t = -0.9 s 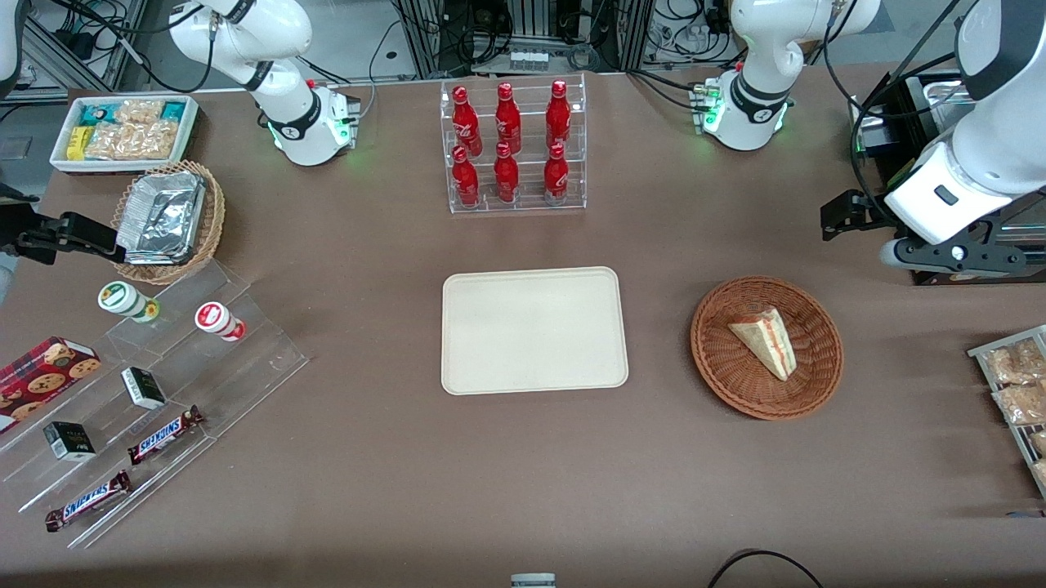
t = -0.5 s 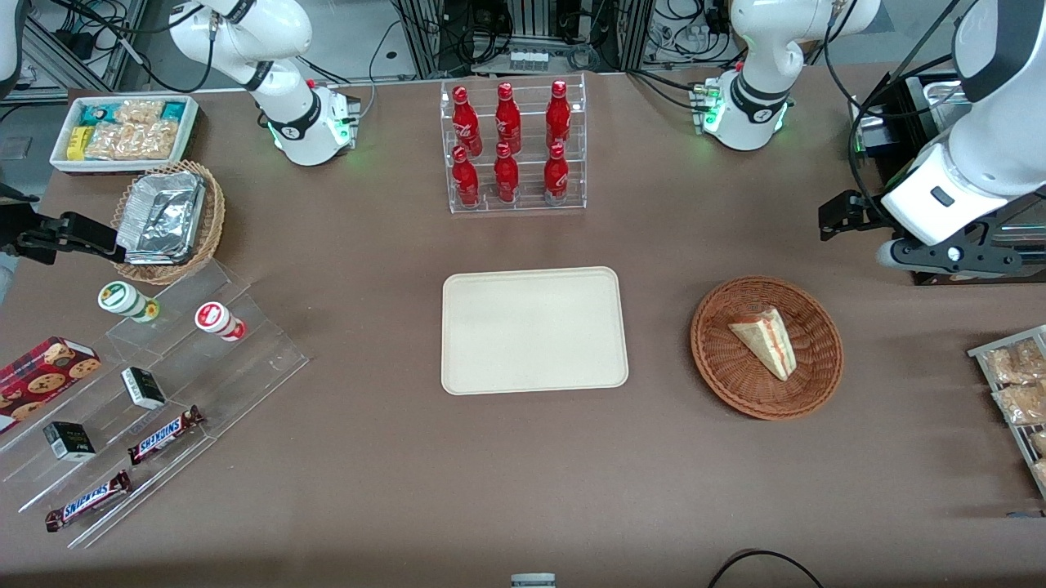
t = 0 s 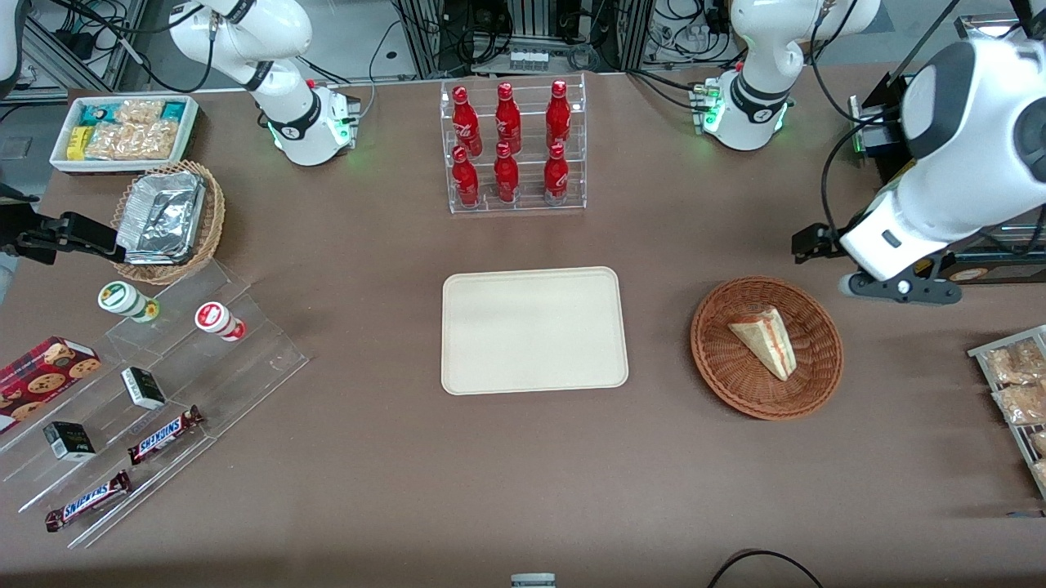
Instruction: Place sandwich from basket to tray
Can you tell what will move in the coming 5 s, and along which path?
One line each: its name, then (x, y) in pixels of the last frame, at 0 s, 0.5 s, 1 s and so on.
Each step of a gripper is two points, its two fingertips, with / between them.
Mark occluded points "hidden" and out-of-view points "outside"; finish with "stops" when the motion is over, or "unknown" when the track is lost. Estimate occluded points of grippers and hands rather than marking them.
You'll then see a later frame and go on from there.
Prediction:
triangular sandwich: (765, 341) (765, 341) (765, 341) (765, 341) (765, 341) (765, 341) (765, 341) (765, 341) (774, 347) (719, 346) (641, 343)
gripper: (800, 260)/(859, 265) (773, 293)/(825, 291) (770, 318)/(809, 294) (768, 326)/(799, 295) (758, 333)/(788, 302) (751, 336)/(780, 306) (747, 338)/(776, 308) (752, 331)/(766, 317) (768, 329)/(774, 324) (707, 314)/(714, 310) (633, 313)/(640, 311)

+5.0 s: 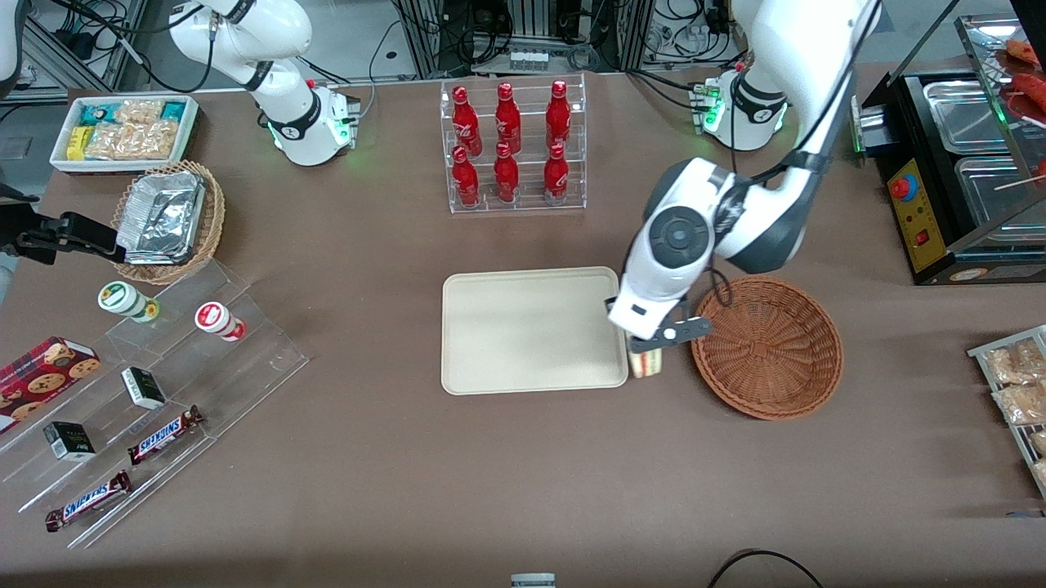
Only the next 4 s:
triangular sandwich: (644, 343) (606, 340) (569, 336) (533, 333) stops
gripper: (637, 312)/(645, 310) (570, 316)/(577, 315) (533, 312)/(540, 311) (526, 312)/(533, 310) (525, 308)/(533, 305) (508, 313)/(544, 300) (525, 323)/(571, 306) (632, 313)/(686, 299) (737, 299)/(795, 294)

